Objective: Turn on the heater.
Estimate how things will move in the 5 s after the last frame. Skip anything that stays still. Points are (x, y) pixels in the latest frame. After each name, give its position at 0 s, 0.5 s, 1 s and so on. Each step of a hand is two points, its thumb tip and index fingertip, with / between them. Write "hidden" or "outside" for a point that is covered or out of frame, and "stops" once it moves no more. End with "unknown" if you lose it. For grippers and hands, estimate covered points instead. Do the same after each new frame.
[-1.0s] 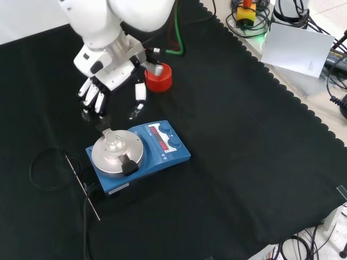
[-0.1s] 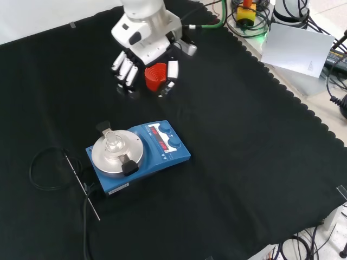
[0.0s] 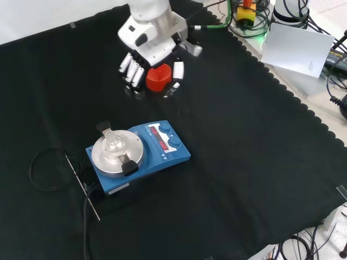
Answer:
white five-fingered robot hand: (166, 96)/(139, 96) (189, 103)/(161, 105) (189, 112)/(165, 120) (193, 114)/(170, 127) (196, 117)/(174, 132) (199, 121)/(177, 136) (197, 122)/(176, 138) stops

